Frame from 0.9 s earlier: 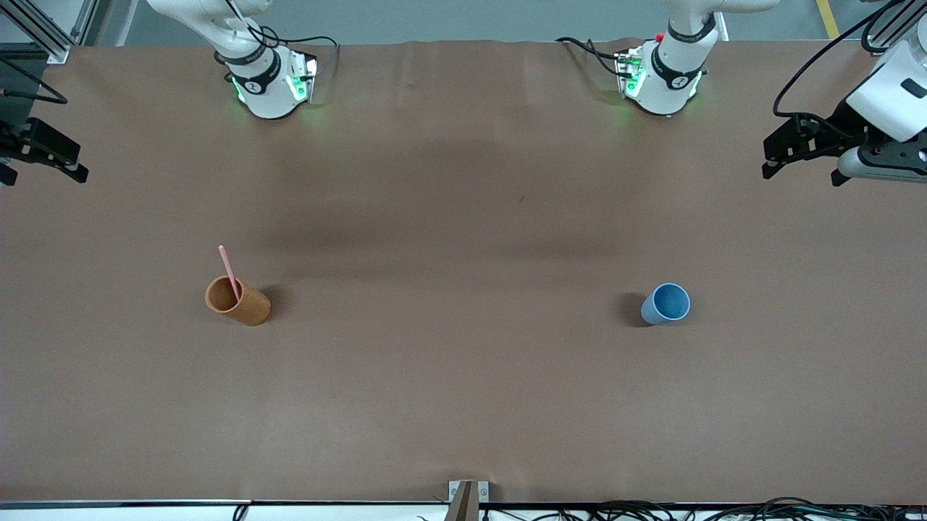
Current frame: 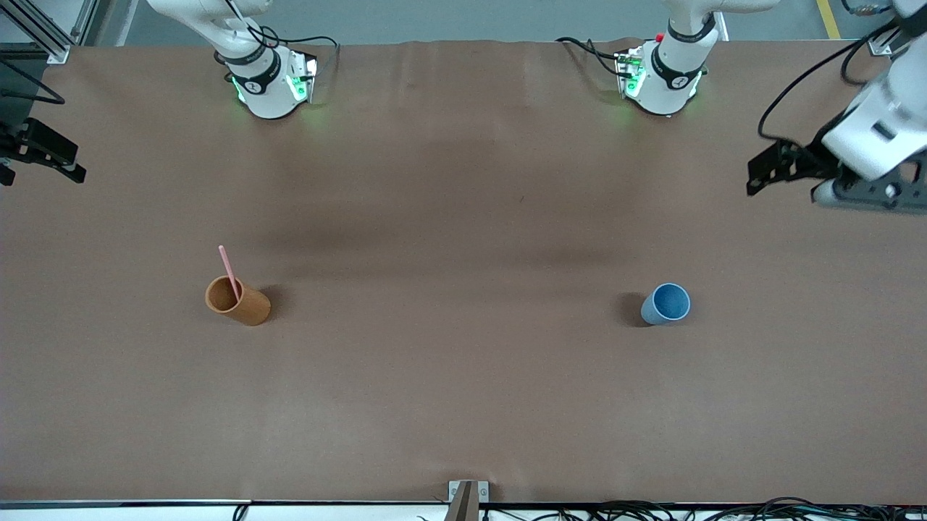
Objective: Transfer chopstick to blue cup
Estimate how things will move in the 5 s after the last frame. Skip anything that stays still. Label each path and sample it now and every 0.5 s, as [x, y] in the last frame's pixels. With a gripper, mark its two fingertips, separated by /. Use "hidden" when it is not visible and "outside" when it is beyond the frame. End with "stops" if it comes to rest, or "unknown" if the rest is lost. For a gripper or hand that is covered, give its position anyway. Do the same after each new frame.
pink chopstick: [232, 279] [232, 279] [232, 279] [232, 279] [232, 279] [232, 279] [232, 279] [232, 279] [231, 279] [223, 271] [228, 241]
blue cup: [666, 304] [666, 304] [666, 304] [664, 303] [595, 286] [525, 268] [484, 262] [476, 267] stops
robot's left gripper: [751, 191]/[812, 197] [688, 279]/[734, 283] [668, 298]/[709, 302] [670, 302]/[688, 304] [646, 301]/[648, 300] [538, 260]/[540, 260] [497, 256]/[499, 255] [488, 260]/[490, 259] [480, 270]/[502, 261] [558, 282]/[604, 270] [694, 221]/[753, 224]
robot's right gripper: [16, 179]/[82, 177] [44, 203]/[104, 201] [123, 249]/[171, 246] [177, 259]/[217, 255] [201, 258]/[232, 255] [215, 255]/[228, 254] [217, 256]/[222, 256] [217, 256]/[222, 256] [217, 256]/[220, 256] [191, 236]/[195, 236] [154, 194]/[159, 194]

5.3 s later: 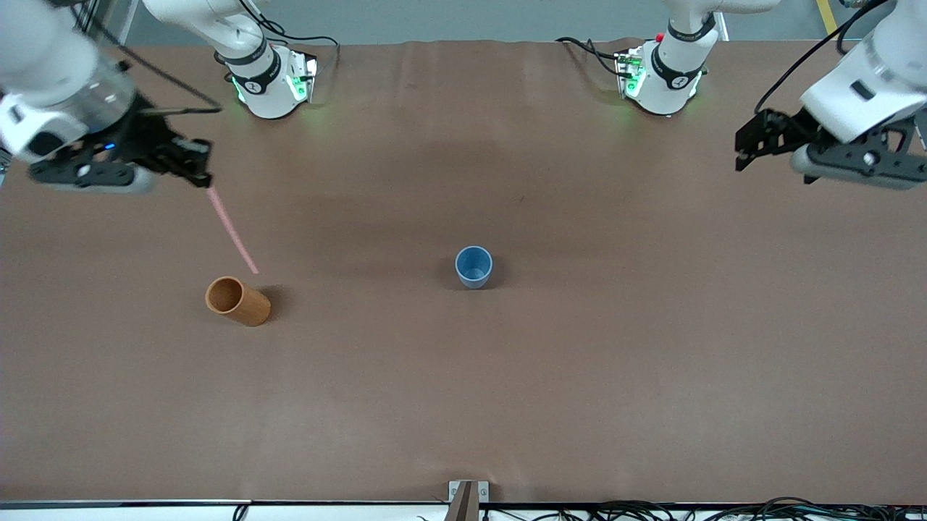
pink chopstick: [230, 226] [365, 227] [417, 231] [463, 235] [473, 245] [481, 253] [479, 253] [482, 246] stops
robot's left gripper: [737, 169]/[801, 180] [749, 168]/[813, 178] [756, 172]/[820, 183] [756, 172]/[820, 183] [757, 176]/[821, 187] [756, 185]/[821, 196] stops
robot's right gripper: [202, 183]/[207, 183] [358, 182]/[362, 182] [444, 205]/[448, 206] [468, 196]/[472, 197] [478, 207]/[482, 208] [485, 221]/[490, 222] [469, 225]/[498, 231] [355, 224]/[407, 235] [164, 221]/[222, 233] [63, 194]/[122, 203] outside/[63, 175]

